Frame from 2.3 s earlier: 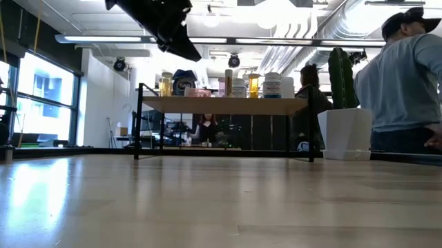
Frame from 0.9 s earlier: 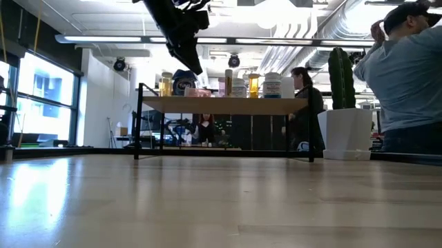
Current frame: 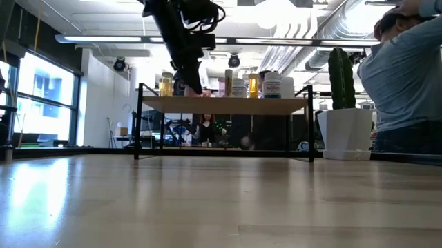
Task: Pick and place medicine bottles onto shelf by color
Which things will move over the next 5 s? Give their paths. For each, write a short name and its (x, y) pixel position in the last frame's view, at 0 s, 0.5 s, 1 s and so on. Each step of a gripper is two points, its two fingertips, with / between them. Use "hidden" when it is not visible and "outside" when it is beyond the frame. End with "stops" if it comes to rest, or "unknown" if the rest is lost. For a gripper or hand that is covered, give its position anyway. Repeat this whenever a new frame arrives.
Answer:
pink medicine bottle: (198, 93) (198, 93) (198, 93) (198, 87) (196, 61) (194, 25) hidden hidden hidden hidden hidden
robot's left gripper: (198, 93)/(199, 94) (198, 93)/(199, 94) (199, 93)/(200, 93) (198, 88)/(199, 88) (198, 67)/(198, 67) (199, 29)/(197, 31) outside outside outside outside outside

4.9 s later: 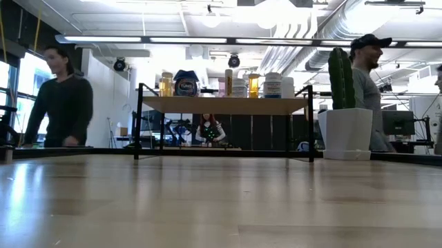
robot's left gripper: outside outside outside outside outside outside (223, 5)/outside outside outside outside outside
robot's right gripper: outside outside outside outside outside outside/(238, 5) (241, 3)/(242, 7) outside/(244, 0) outside outside outside

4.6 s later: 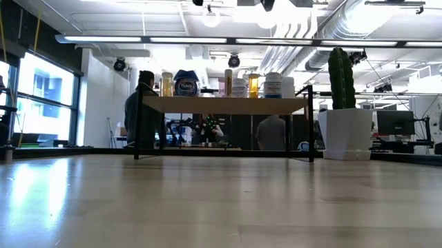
pink medicine bottle: hidden hidden hidden hidden (227, 6) (213, 6) (198, 23) (192, 66) (195, 79) (195, 82) (195, 85)
robot's left gripper: outside outside outside outside outside outside (198, 15)/(202, 10) (192, 53)/(197, 51) (195, 67)/(200, 66) (193, 76)/(199, 75) (194, 76)/(200, 76)

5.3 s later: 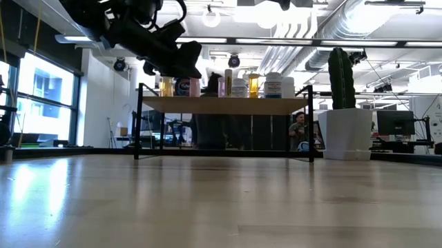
robot's left gripper: (193, 77)/(200, 76) (193, 76)/(202, 75) (198, 56)/(208, 55) outside outside (128, 31)/(121, 15) (117, 69)/(108, 56) stops
robot's right gripper: outside outside outside outside outside outside outside outside (342, 10)/(333, 31) (343, 47)/(335, 66) (340, 60)/(335, 78)

